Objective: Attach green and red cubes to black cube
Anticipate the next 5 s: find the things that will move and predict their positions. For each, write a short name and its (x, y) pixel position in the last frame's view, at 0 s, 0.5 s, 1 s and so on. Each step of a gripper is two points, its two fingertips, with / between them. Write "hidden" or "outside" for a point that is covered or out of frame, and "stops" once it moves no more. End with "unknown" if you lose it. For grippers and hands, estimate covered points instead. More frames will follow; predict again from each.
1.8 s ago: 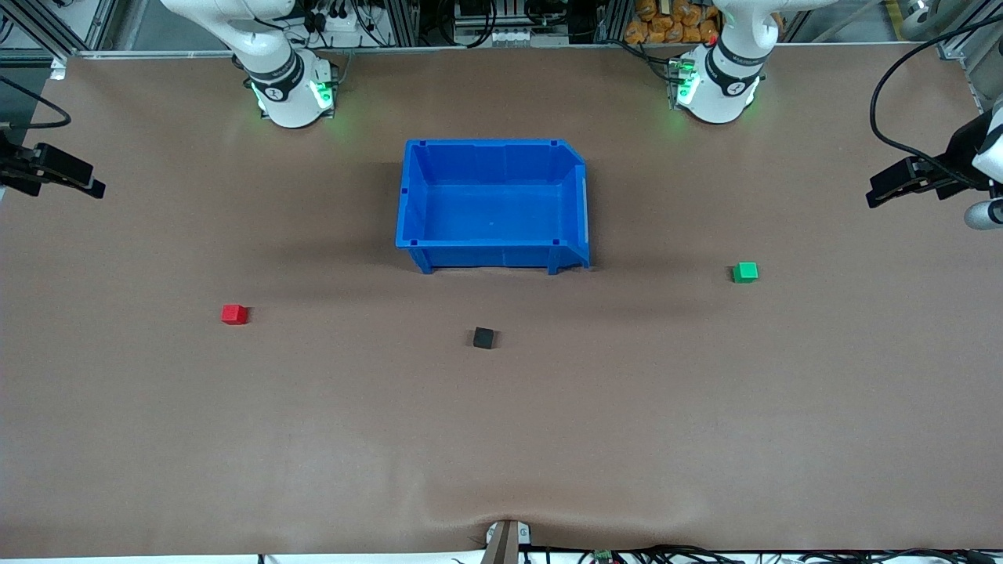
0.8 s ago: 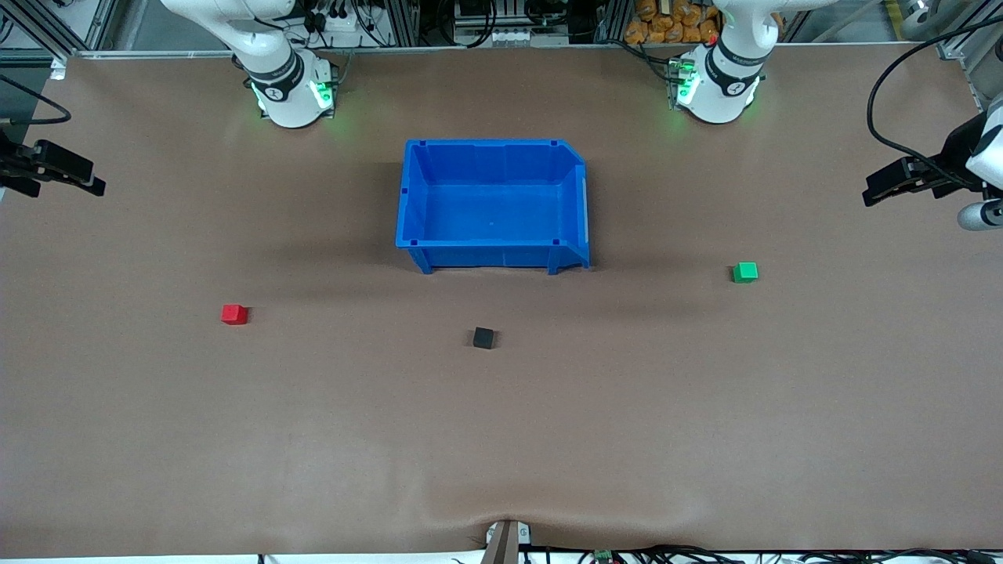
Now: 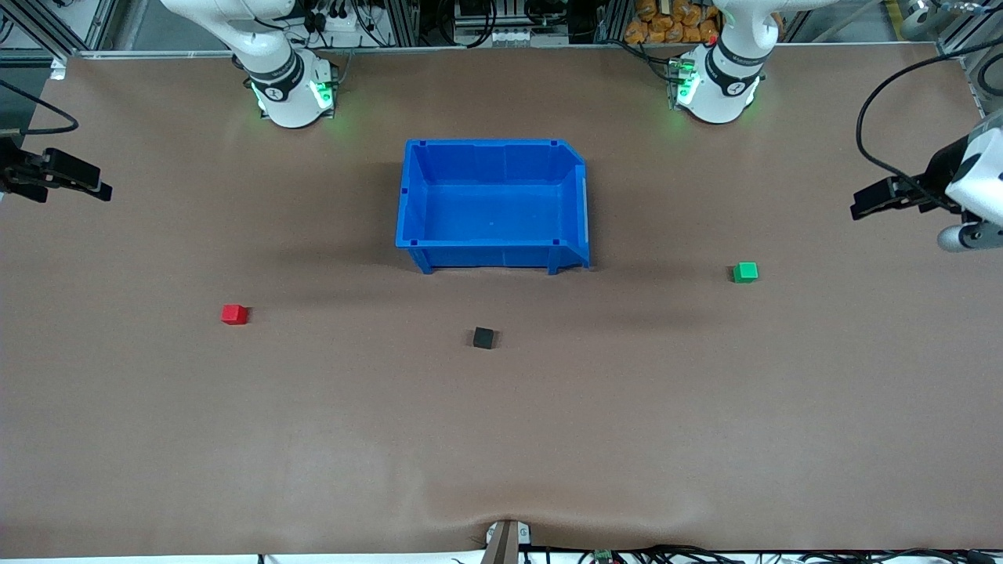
green cube: (744, 273) (744, 273) (744, 273) (744, 273) (744, 273) (744, 273) (744, 273) (744, 273) (744, 273) (747, 277) (750, 295)
robot's left gripper: (863, 219)/(925, 213) (826, 250)/(883, 246) (779, 269)/(830, 268) (754, 271)/(800, 270) (739, 280)/(782, 279) (736, 283)/(777, 282) (731, 281)/(771, 280) (729, 280)/(766, 279) (733, 278)/(757, 277) (739, 284)/(755, 282) (748, 302)/(764, 296)
robot's right gripper: (50, 197)/(109, 195) (58, 203)/(116, 200) (94, 220)/(147, 218) (147, 264)/(195, 262) (185, 299)/(228, 298) (192, 317)/(233, 317) (200, 321)/(240, 319) (208, 317)/(247, 314) (212, 313)/(250, 310) (226, 308)/(245, 307) (223, 315)/(239, 309)

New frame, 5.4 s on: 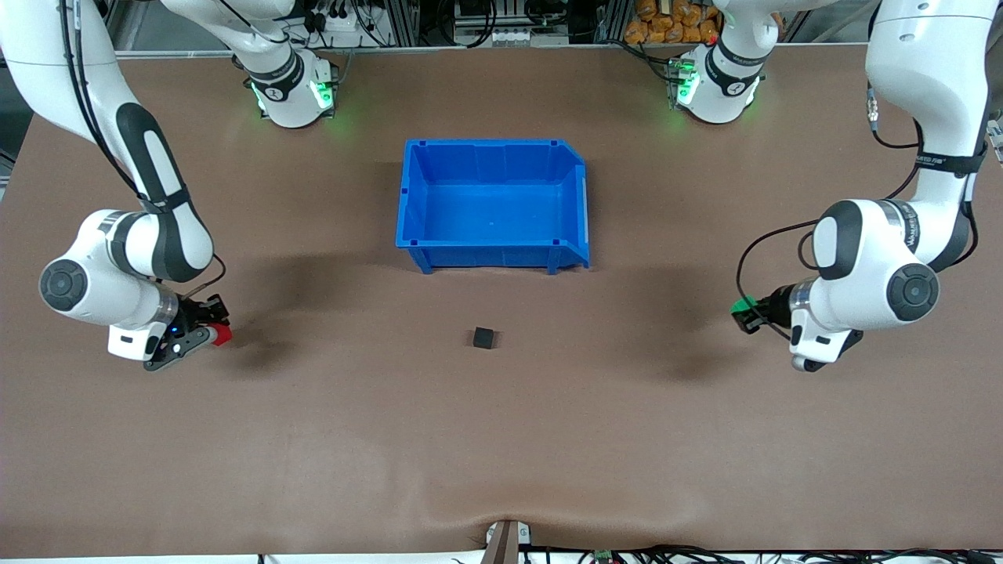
red cube: (219, 332) (193, 349) (223, 349) hidden hidden (382, 359) hidden hidden hidden hidden hidden
green cube: (744, 312) (677, 327) (636, 337) (607, 348) (572, 355) (534, 351) (520, 345) (512, 341) (503, 340) stops
robot's left gripper: (739, 319)/(753, 309) (672, 333)/(684, 319) (632, 343)/(641, 327) (599, 355)/(605, 338) (572, 365)/(575, 347) (531, 359)/(532, 342) (519, 351)/(519, 333) (513, 346)/(514, 328) (503, 344)/(503, 327) (501, 343)/(501, 325) (511, 355)/(513, 312)
robot's right gripper: (208, 332)/(224, 323) (182, 352)/(196, 337) (205, 355)/(217, 336) (278, 365)/(286, 346) (341, 365)/(346, 346) (387, 361)/(391, 342) (399, 357)/(403, 339) (421, 346)/(425, 329) (426, 349)/(431, 332) (432, 345)/(436, 328) (441, 344)/(444, 328)

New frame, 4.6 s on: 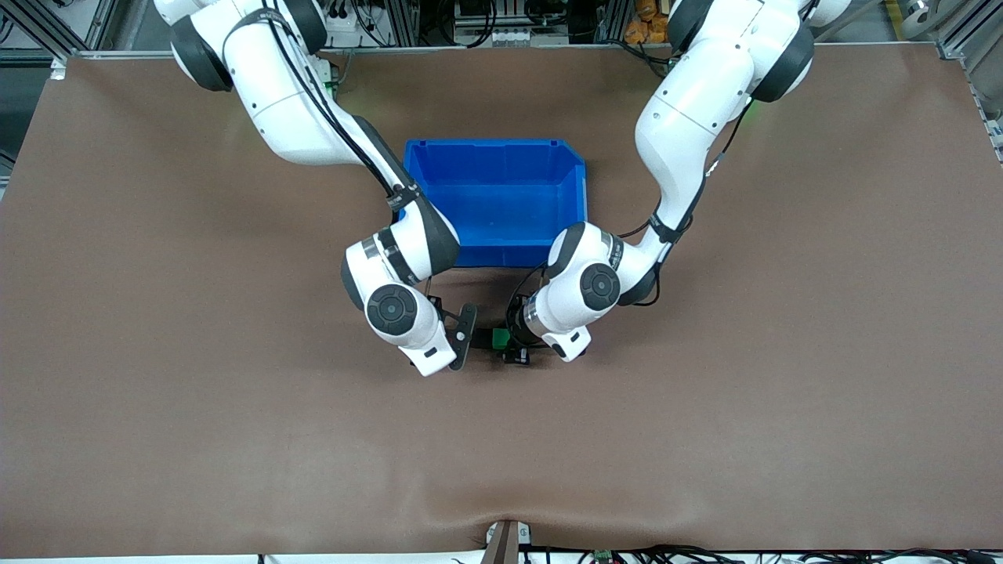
robot's left gripper: (500, 348)/(501, 323) (527, 357)/(530, 312) (590, 359)/(601, 311) (644, 344)/(663, 296) (719, 317)/(748, 274) (777, 297)/(815, 260) (815, 256)/(869, 234) (825, 203)/(885, 191) (826, 174)/(890, 170) (846, 175)/(910, 169) (855, 170)/(922, 165)
robot's right gripper: (432, 344)/(437, 327) (444, 346)/(448, 329) (453, 345)/(456, 328) (459, 348)/(464, 323) (459, 356)/(466, 316) (416, 363)/(434, 322) (276, 389)/(311, 347) (129, 348)/(177, 312) (48, 268)/(107, 245) (36, 191)/(97, 183) (47, 203)/(107, 197)

